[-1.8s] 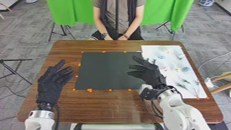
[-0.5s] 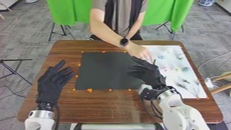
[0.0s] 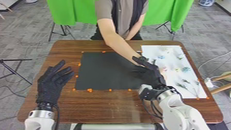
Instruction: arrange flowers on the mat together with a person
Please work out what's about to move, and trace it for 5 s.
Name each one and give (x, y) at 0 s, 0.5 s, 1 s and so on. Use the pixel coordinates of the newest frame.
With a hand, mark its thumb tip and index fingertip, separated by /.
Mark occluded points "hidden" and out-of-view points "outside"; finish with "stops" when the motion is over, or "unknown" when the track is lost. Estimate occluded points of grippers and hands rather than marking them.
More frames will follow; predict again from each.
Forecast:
olive green branching sprig: (189, 86) (189, 86) (189, 86) (189, 86) (189, 86) (189, 86) (189, 86) (189, 86) (188, 84) (187, 81) (151, 68)
left black-gloved robot hand: (50, 67)/(64, 61) (50, 67)/(64, 61) (50, 67)/(64, 61) (50, 67)/(64, 61) (49, 67)/(63, 61) (49, 67)/(63, 61) (49, 67)/(63, 61) (49, 67)/(63, 61) (48, 67)/(62, 61) (47, 66)/(61, 60) (46, 64)/(61, 57)
right black-gloved robot hand: (145, 61)/(132, 57) (145, 61)/(132, 57) (145, 61)/(132, 57) (153, 60)/(142, 57) (164, 60)/(154, 56) (174, 67)/(166, 64) (184, 79)/(177, 76) (195, 90)/(188, 89) (195, 90)/(190, 88) (193, 87)/(188, 85) (159, 74)/(155, 71)
human hand with watch on the left: (160, 78)/(165, 80) (129, 76)/(132, 78) (98, 74)/(100, 75) (99, 61)/(101, 62) (109, 45)/(111, 47) (113, 38)/(114, 41) (112, 39)/(113, 41) stops

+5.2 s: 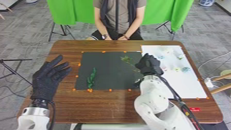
olive green branching sprig: (132, 63) (109, 72) (108, 77) stops
dark green forked sprig: hidden (151, 66) (151, 66) (151, 66) (151, 66) (151, 66) (151, 66) (151, 66) (146, 66) (134, 71) (128, 78)
left black-gloved robot hand: (46, 62)/(61, 56) (49, 58)/(65, 52) (50, 56)/(65, 49) (50, 55)/(66, 48) (47, 57)/(63, 49) (42, 61)/(58, 51) (41, 64)/(56, 54) (43, 67)/(57, 57) (44, 68)/(57, 59) stops
right black-gloved robot hand: (140, 69)/(136, 65) (117, 75)/(113, 73) (115, 80)/(111, 77) (113, 81)/(108, 77) (120, 73)/(115, 70) (139, 56)/(131, 55) (153, 52)/(143, 51) (164, 57)/(150, 54) (168, 60)/(153, 57) (164, 60)/(149, 57) (163, 60)/(149, 57)
human hand with watch on the left: (111, 39)/(112, 41) (111, 39)/(112, 41) (111, 39)/(112, 41) (111, 39)/(112, 41) (111, 39)/(112, 41) (111, 38)/(113, 41) (121, 45)/(123, 47) (137, 57)/(140, 57) (142, 63)/(146, 63) (131, 69)/(133, 69) (120, 62)/(123, 65)

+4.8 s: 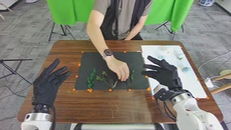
pink flower: hidden hidden hidden (164, 69) hidden hidden hidden hidden (79, 74) (82, 79) (82, 81)
left black-gloved robot hand: (45, 69)/(58, 59) (45, 69)/(58, 60) (46, 68)/(59, 59) (46, 67)/(59, 58) (46, 66)/(59, 57) (46, 66)/(58, 57) (46, 62)/(59, 52) (48, 55)/(62, 45) (49, 48)/(64, 38) (49, 49)/(64, 38) (47, 54)/(61, 44)
right black-gloved robot hand: (163, 60)/(148, 57) (163, 60)/(149, 57) (169, 64)/(159, 60) (173, 68)/(166, 64) (169, 69)/(163, 67) (166, 71)/(161, 70) (145, 72)/(141, 71) (113, 73)/(109, 71) (82, 73)/(78, 71) (83, 74)/(78, 72) (86, 71)/(80, 69)
human hand with watch on the left: (125, 77)/(127, 78) (114, 41)/(115, 45) (112, 40)/(113, 43) (110, 40)/(112, 42) stops

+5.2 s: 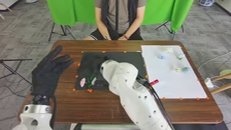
pale yellow flower: (177, 69) hidden (177, 69) (177, 69) (177, 69) (125, 63) (98, 64) (94, 64) stops
left black-gloved robot hand: (46, 57)/(60, 46) (44, 64)/(57, 54) (43, 66)/(56, 56) (41, 66)/(54, 56) (37, 66)/(51, 55) (35, 67)/(48, 57) (33, 67)/(47, 56) (34, 67)/(47, 56) (34, 68)/(48, 57) (35, 68)/(48, 57) (36, 65)/(50, 55)
right black-gloved robot hand: (88, 70)/(80, 68) (131, 37)/(120, 35) (151, 60)/(137, 57) (149, 60)/(135, 58) (147, 58)/(134, 58) (149, 60)/(135, 58) (150, 61)/(136, 58) (161, 64)/(149, 61) (175, 68)/(165, 64) (189, 72)/(182, 68) (186, 72)/(180, 71)
human hand with watch on the left: (110, 40)/(112, 42) (110, 40)/(112, 42) (111, 38)/(113, 40) (129, 39)/(133, 40) (167, 64)/(171, 65) (124, 61)/(126, 63) (100, 50)/(99, 54) (101, 45)/(100, 49) (106, 42)/(107, 45) (112, 39)/(113, 41) (112, 39)/(113, 41)

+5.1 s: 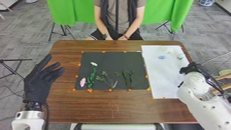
left black-gloved robot hand: (36, 65)/(50, 55) (38, 65)/(52, 56) (38, 66)/(51, 56) (35, 65)/(49, 54) (36, 61)/(50, 50) (36, 57)/(51, 46) (37, 57)/(52, 47) (38, 58)/(52, 47) (38, 59)/(52, 48) (31, 64)/(45, 53) (31, 64)/(44, 53)
right black-gloved robot hand: (186, 72)/(180, 72) (184, 70)/(179, 70) (183, 69)/(178, 67) (150, 51)/(146, 49) (127, 60)/(123, 58) (105, 69)/(100, 66) (105, 70)/(99, 67) (105, 70)/(99, 67) (106, 64)/(97, 62) (140, 41)/(130, 39) (145, 49)/(132, 48)
human hand with watch on the left: (112, 39)/(113, 41) (112, 39)/(113, 41) (112, 39)/(113, 41) (112, 39)/(113, 41) (112, 39)/(113, 41) (112, 39)/(113, 41) (112, 39)/(113, 41) (112, 39)/(113, 41) (112, 39)/(113, 41) (112, 39)/(113, 41) (128, 41)/(128, 44)

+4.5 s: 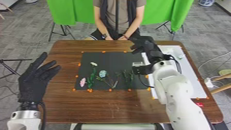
small blue flower: hidden hidden hidden (161, 57) (136, 61) (115, 67) (112, 69) stops
left black-gloved robot hand: (31, 64)/(45, 53) (31, 64)/(44, 53) (30, 65)/(43, 54) (30, 65)/(43, 54) (32, 65)/(44, 55) (22, 67)/(35, 56) (16, 67)/(30, 56) (18, 67)/(32, 57) (20, 68)/(34, 57) (25, 68)/(39, 58) (29, 67)/(42, 57)
right black-gloved robot hand: (140, 41)/(130, 39) (145, 49)/(132, 48) (151, 57)/(134, 56) (154, 62)/(135, 62) (154, 62)/(135, 62) (155, 63)/(136, 62) (156, 62)/(137, 62) (157, 62)/(138, 61) (158, 61)/(140, 60) (165, 58)/(149, 57) (177, 56)/(167, 54)
human hand with watch on the left: (112, 39)/(113, 41) (128, 41)/(128, 44) (144, 43)/(143, 47) (158, 50)/(158, 54) (137, 55)/(137, 61) (117, 50)/(115, 56) (114, 44)/(112, 49) (114, 42)/(113, 46) (114, 39)/(114, 42) (117, 35)/(118, 39) (126, 33)/(127, 37)

